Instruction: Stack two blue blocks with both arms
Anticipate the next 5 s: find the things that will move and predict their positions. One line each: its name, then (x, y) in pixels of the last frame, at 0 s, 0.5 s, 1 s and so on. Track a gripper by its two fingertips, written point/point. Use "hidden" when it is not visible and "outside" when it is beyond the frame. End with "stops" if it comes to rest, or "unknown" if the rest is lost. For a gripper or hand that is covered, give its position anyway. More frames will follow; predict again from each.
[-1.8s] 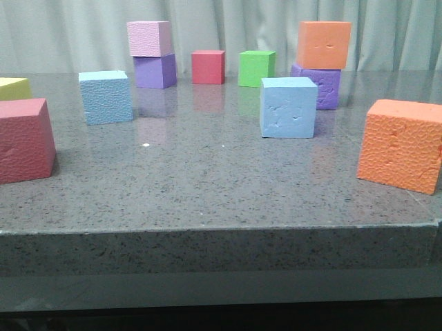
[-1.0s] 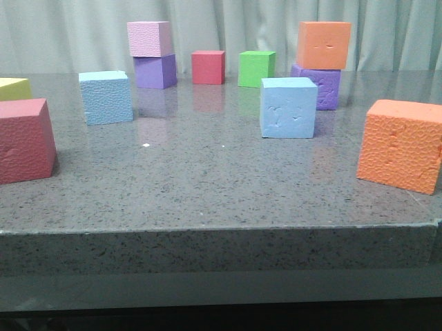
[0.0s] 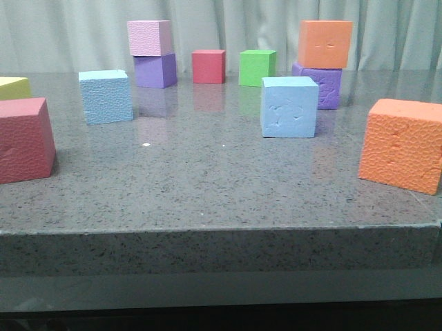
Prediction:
smooth blue foam block: (288, 108) (288, 108) (288, 108) (288, 108) (288, 108) (288, 108) (288, 108) (289, 107) (291, 106) (260, 103) (213, 99)
robot's right gripper: outside outside outside outside outside outside (262, 17)/(315, 26) (246, 52)/(298, 60) (254, 72)/(297, 78) (234, 41)/(276, 48) (159, 47)/(210, 57)

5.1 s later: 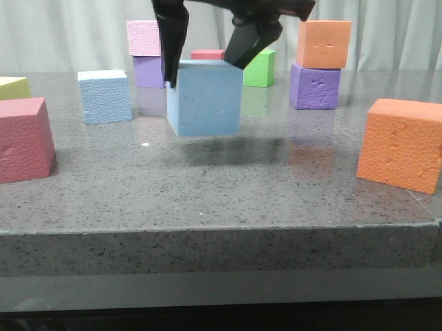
smooth blue foam block: (204, 98) (209, 117) (207, 126) stops
robot's left gripper: outside outside outside outside outside outside outside outside outside (90, 9)/(128, 15) (98, 39)/(130, 49)
robot's right gripper: (159, 54)/(209, 63) (162, 75)/(214, 81) (160, 4)/(218, 18) outside outside outside outside outside outside stops

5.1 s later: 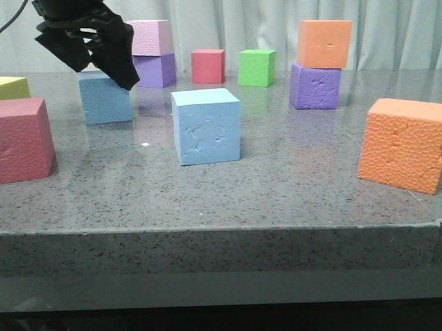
textured blue foam block: (106, 97) (106, 97) (106, 87) (104, 28) (147, 16) (201, 15) (202, 39) (201, 58) (201, 67) stops
robot's left gripper: (97, 39)/(129, 48) (96, 61)/(127, 71) (97, 51)/(120, 58) (94, 2)/(120, 3) outside outside (184, 5)/outside (181, 16)/(215, 10) (185, 25)/(221, 22) (179, 20)/(221, 18) outside

